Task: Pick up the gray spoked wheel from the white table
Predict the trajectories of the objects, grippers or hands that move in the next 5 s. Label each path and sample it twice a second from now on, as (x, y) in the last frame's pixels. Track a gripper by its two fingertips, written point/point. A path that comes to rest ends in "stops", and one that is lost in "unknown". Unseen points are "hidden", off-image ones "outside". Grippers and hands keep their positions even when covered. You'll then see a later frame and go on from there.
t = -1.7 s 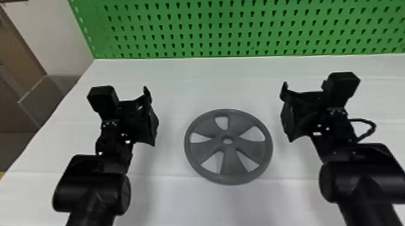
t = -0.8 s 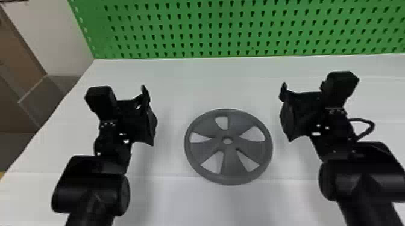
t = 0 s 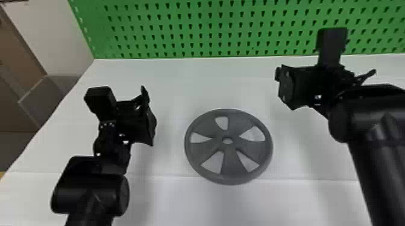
robot's left gripper: (114, 92)/(146, 89) (114, 92)/(146, 89) (115, 91)/(147, 89) (120, 91)/(152, 90) (123, 90)/(155, 89) (124, 89)/(156, 89) (125, 89)/(157, 90) (126, 89)/(157, 89) stops
robot's right gripper: (280, 71)/(315, 69) (281, 77)/(315, 75) (283, 89)/(317, 85) (284, 109)/(315, 106) (291, 121)/(324, 118) (289, 127)/(320, 123) (289, 128)/(321, 124) (286, 129)/(318, 126) (275, 130)/(306, 127) (259, 129)/(289, 125) (253, 131)/(282, 126)

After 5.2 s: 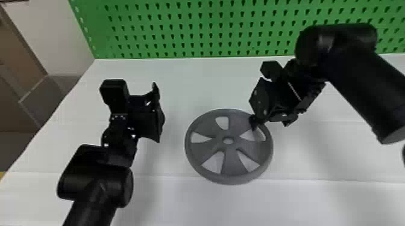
robot's right gripper: (253, 131)/(282, 126) (252, 130)/(281, 126) (248, 123)/(276, 118) (244, 116)/(272, 111) (244, 114)/(272, 108) (243, 115)/(271, 109) (244, 114)/(271, 107) (245, 124)/(271, 116) (250, 130)/(276, 121) (253, 136)/(278, 128) (254, 136)/(279, 127)

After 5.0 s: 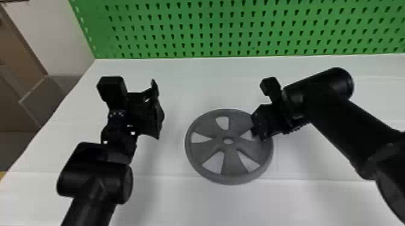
gray spoked wheel: (228, 146) (228, 146) (230, 146) (232, 146) (235, 147) (234, 145) (232, 140) (231, 108) (237, 85) (248, 72) (254, 71)
robot's left gripper: (125, 83)/(156, 83) (125, 84)/(157, 83) (126, 83)/(157, 83) (126, 84)/(158, 83) (126, 84)/(158, 84) (126, 84)/(158, 84) (125, 87)/(156, 86) (119, 88)/(151, 87) stops
robot's right gripper: (254, 136)/(279, 127) (258, 135)/(275, 129) (263, 133)/(277, 127) (265, 135)/(274, 131) (267, 132)/(269, 131) (266, 132)/(269, 131) (263, 125)/(266, 124) (262, 101)/(264, 100) (272, 79)/(274, 79) (286, 71)/(289, 71) (300, 67)/(303, 67)

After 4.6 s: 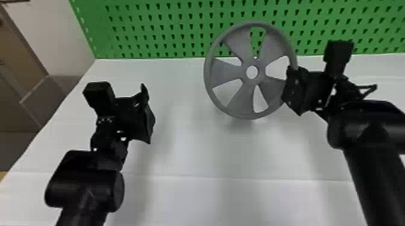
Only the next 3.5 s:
gray spoked wheel: (251, 70) (255, 72) (259, 73) (262, 75) (262, 77) (261, 79) (264, 76) (263, 75)
robot's left gripper: (114, 89)/(146, 87) (117, 89)/(149, 87) (120, 91)/(151, 89) (124, 92)/(155, 90) stops
robot's right gripper: (290, 68)/(293, 68) (301, 69)/(305, 69) (306, 75)/(310, 75) (309, 74)/(313, 74) (310, 76)/(313, 76) (306, 80)/(310, 80) (312, 76)/(315, 76) (312, 75)/(315, 76)

